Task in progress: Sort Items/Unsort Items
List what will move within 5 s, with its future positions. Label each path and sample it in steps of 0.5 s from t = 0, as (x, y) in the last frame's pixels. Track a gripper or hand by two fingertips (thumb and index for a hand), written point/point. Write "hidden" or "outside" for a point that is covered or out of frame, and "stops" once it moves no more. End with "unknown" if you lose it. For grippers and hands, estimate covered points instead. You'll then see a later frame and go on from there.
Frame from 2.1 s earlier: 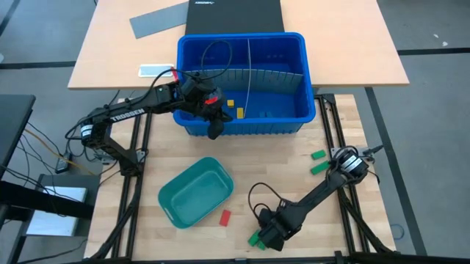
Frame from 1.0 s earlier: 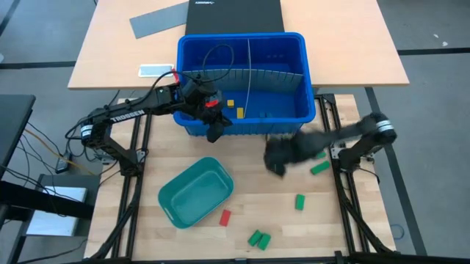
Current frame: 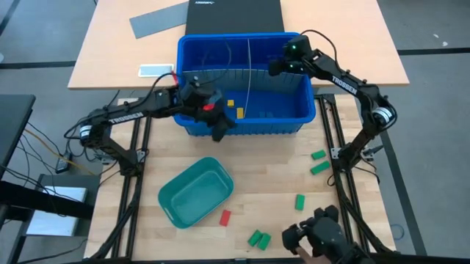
teal plastic tray: (196, 192) (196, 192) (196, 192) (196, 192) (195, 191) (192, 188) (189, 186) (190, 187) (191, 188) (192, 189) (201, 195)
robot's left gripper: (237, 125)/(237, 125) (231, 178)/(231, 178) (227, 224)/(227, 225) (215, 212)/(215, 212) (222, 212)/(222, 213) (218, 202)/(218, 202) (233, 218)/(235, 219) (224, 219)/(232, 222) (222, 219)/(232, 222) (224, 220)/(230, 222) (234, 221)/(240, 224)
robot's right gripper: (272, 64)/(281, 62) (280, 55)/(291, 50) (290, 49)/(290, 48) (291, 54)/(291, 54) (291, 54)/(292, 54) (292, 56)/(292, 56) (295, 55)/(295, 55) (303, 55)/(303, 55) (305, 55)/(305, 55) stops

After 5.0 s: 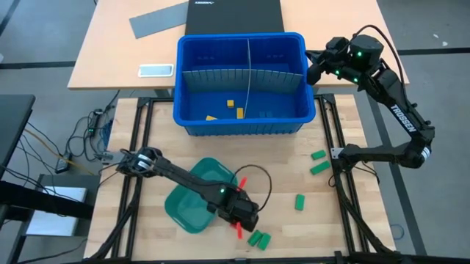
hand on the left: outside outside outside outside (262, 241)/(235, 206) (255, 253)/(231, 225) outside outside outside outside outside
robot's left gripper: (234, 220)/(240, 222) (254, 162)/(260, 165) (267, 65)/(272, 65) (253, 47)/(257, 48) (258, 50)/(264, 55) (263, 49)/(269, 54) (250, 59)/(250, 59) (262, 85)/(262, 85) (264, 100)/(264, 100) (275, 91)/(275, 91) (279, 91)/(279, 91)
robot's right gripper: (305, 52)/(305, 52) (308, 48)/(309, 48) (311, 43)/(311, 43) (309, 41)/(309, 41) (310, 41)/(310, 41) (306, 52)/(306, 52) (297, 93)/(297, 93) (300, 130)/(301, 129) (310, 145)/(312, 144) (315, 145)/(315, 145) (294, 158)/(294, 158)

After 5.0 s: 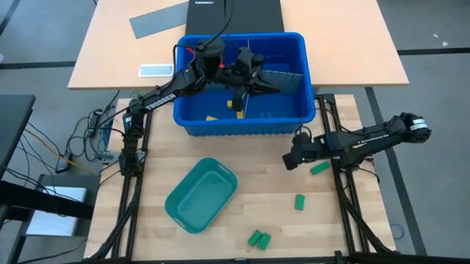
robot's left gripper: (279, 91)/(279, 91) (277, 95)/(277, 95) (260, 94)/(260, 94) (256, 91)/(256, 91) (254, 88)/(254, 88) (253, 85)/(253, 85) (251, 87)/(251, 87) (251, 87)/(251, 87) (250, 88)/(250, 88) (248, 90)/(248, 90) (245, 91)/(245, 91)
robot's right gripper: (293, 156)/(293, 156) (297, 162)/(297, 162) (304, 160)/(304, 160) (313, 155)/(313, 155) (319, 155)/(319, 155) (306, 158)/(306, 158) (294, 164)/(294, 164) (320, 165)/(320, 165) (308, 167)/(308, 167) (281, 163)/(281, 163) (274, 164)/(274, 164)

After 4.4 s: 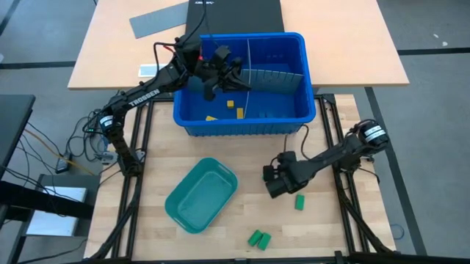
long green block: hidden hidden hidden (280, 171) (268, 128) (256, 86) (243, 49) (233, 43) hidden hidden hidden
robot's left gripper: (250, 88)/(250, 88) (245, 92)/(245, 92) (247, 90)/(247, 90) (246, 93)/(246, 93) (246, 92)/(246, 92) (231, 63)/(231, 63) (223, 49)/(223, 49) (224, 47)/(224, 47) (224, 47)/(224, 47) (226, 52)/(226, 52) (224, 56)/(224, 56)
robot's right gripper: (283, 168)/(283, 168) (269, 165)/(269, 165) (286, 178)/(282, 173) (288, 181)/(282, 173) (284, 179)/(281, 174) (255, 148)/(254, 142) (244, 50)/(248, 47) (230, 55)/(237, 51) (238, 70)/(245, 61) (255, 132)/(253, 123) (267, 174)/(262, 165)

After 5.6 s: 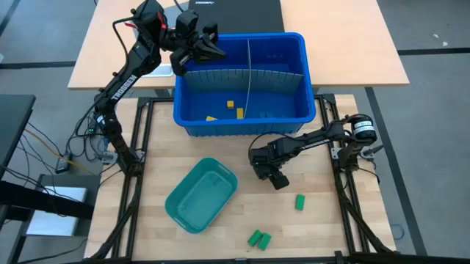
green block: hidden hidden (240, 137) (239, 81) (231, 65) (221, 101) (220, 116) stops
robot's left gripper: (224, 57)/(224, 57) (224, 57)/(224, 57) (223, 48)/(223, 48) (219, 41)/(219, 41) (221, 38)/(221, 38) (221, 37)/(221, 37) (225, 48)/(225, 48) (214, 76)/(214, 76) (213, 92)/(213, 92) (213, 104)/(216, 108) (211, 110)/(215, 117)
robot's right gripper: (271, 179)/(266, 170) (267, 176)/(266, 171) (234, 135)/(234, 129) (240, 49)/(244, 46) (233, 53)/(240, 48) (236, 52)/(247, 44) (244, 67)/(245, 67) (261, 69)/(261, 69) (266, 71)/(266, 71) stops

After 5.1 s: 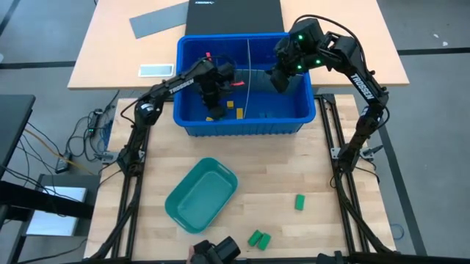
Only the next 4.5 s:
robot's left gripper: (212, 111)/(215, 118) (214, 109)/(217, 116) (211, 113)/(214, 120) (212, 106)/(215, 113) (211, 110)/(214, 116) (213, 116)/(215, 123) (212, 122)/(212, 123) (219, 104)/(219, 104) (221, 92)/(221, 92) (215, 108)/(215, 110)

